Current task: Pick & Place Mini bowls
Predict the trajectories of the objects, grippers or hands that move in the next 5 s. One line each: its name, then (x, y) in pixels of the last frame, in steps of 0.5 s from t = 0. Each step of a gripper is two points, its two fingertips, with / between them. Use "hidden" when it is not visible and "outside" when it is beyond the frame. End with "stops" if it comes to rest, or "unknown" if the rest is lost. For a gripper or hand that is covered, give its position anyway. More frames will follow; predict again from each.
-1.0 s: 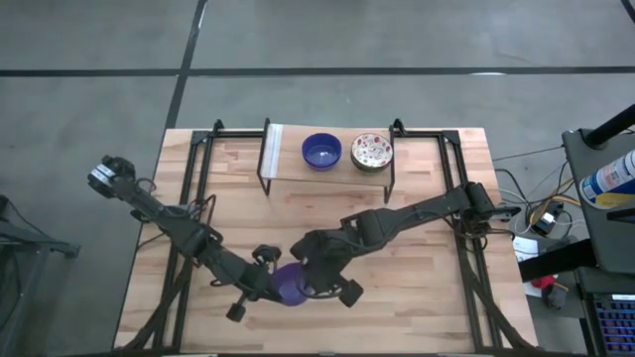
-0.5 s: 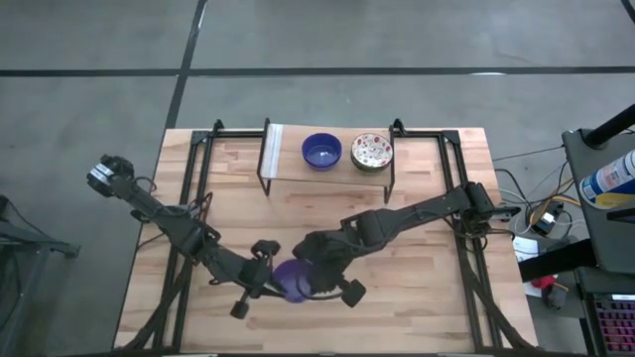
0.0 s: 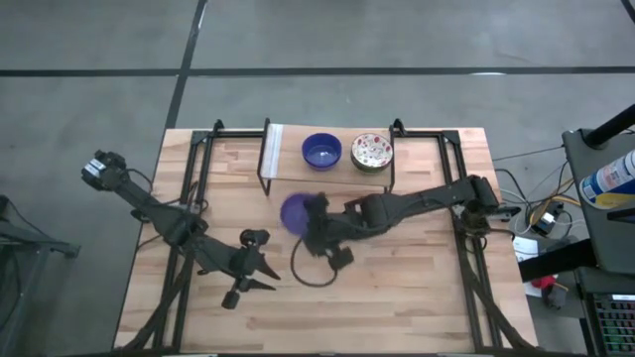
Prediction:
blue mini bowl: (301, 213) (313, 145) (321, 139) (321, 143) (321, 147) stops
robot's left gripper: (279, 278)/(275, 287) (280, 279)/(276, 288) (280, 279)/(276, 288) (280, 279)/(277, 288) (280, 277)/(277, 286) (284, 268)/(283, 275) (284, 265)/(284, 265) (266, 241)/(266, 241) (253, 236)/(253, 236) (252, 226)/(252, 226) (252, 226)/(252, 226)
robot's right gripper: (309, 237)/(309, 237) (315, 168)/(315, 168) (319, 158)/(319, 158) (323, 162)/(323, 162) (321, 164)/(321, 157) (321, 184)/(320, 178) (325, 215)/(325, 215) (352, 224)/(352, 224) (369, 226)/(369, 226) (386, 225)/(386, 225) (396, 231)/(396, 231)

